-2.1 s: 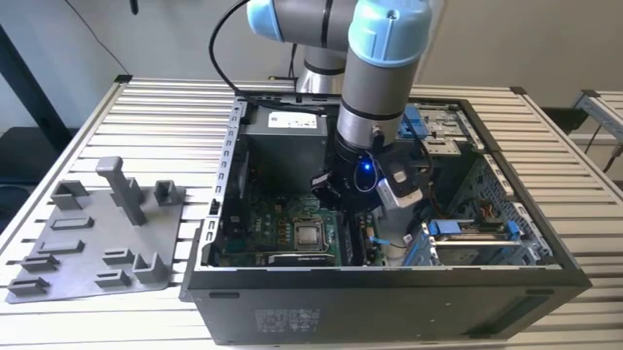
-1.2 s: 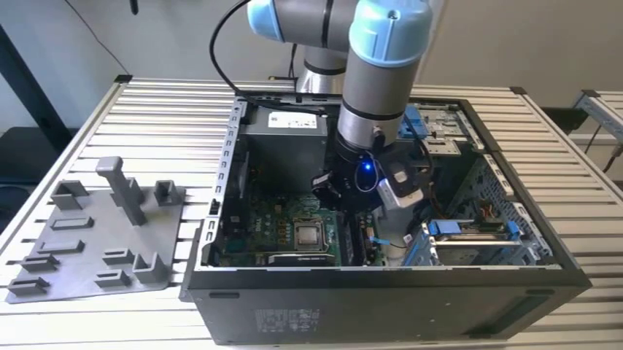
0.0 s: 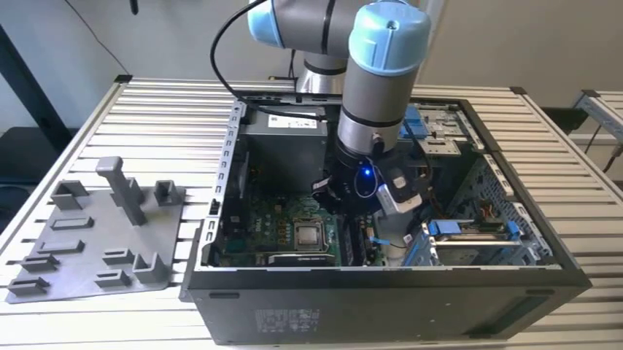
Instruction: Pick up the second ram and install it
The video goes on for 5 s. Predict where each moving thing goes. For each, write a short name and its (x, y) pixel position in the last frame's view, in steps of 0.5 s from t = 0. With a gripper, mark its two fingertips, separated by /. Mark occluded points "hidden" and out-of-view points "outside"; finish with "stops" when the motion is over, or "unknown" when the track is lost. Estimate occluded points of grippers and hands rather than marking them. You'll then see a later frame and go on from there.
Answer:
gripper: (349, 225)/(346, 225) (349, 225)/(346, 225) (349, 225)/(345, 225) (352, 218)/(345, 218) (354, 213)/(346, 213) stops

